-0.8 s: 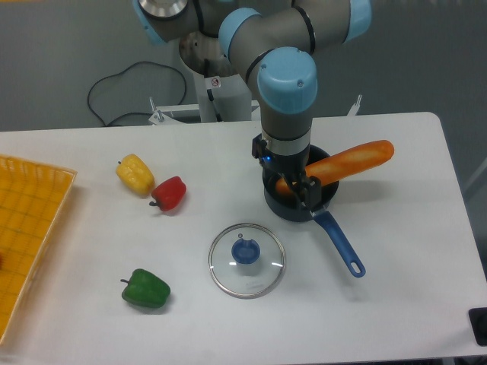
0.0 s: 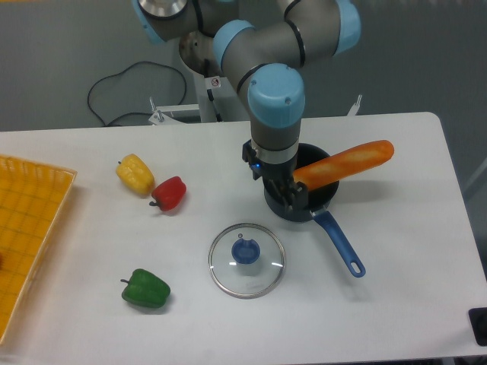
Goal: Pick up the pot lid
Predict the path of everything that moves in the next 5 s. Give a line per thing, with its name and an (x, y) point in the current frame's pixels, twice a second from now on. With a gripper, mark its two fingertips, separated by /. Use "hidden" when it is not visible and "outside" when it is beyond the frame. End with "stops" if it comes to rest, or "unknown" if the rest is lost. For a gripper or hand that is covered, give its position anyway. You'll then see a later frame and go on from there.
gripper: (288, 207)/(258, 177) (279, 221)/(251, 192) (281, 243)/(248, 219) (282, 243)/(241, 232) (276, 254)/(236, 244) (274, 254)/(234, 246) (276, 252)/(235, 251) (269, 254)/(228, 252) (266, 255)/(226, 252) (262, 256)/(231, 254) (259, 256)/(234, 254)

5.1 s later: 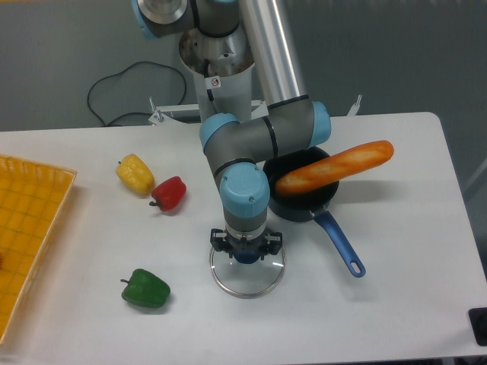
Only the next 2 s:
glass pot lid with blue knob: (247, 261) (250, 259) (249, 260) (237, 262) (235, 251)
gripper: (259, 256)/(234, 254) (260, 255)/(237, 254) (260, 255)/(236, 253) (249, 259)/(224, 255) (242, 246)/(217, 238)

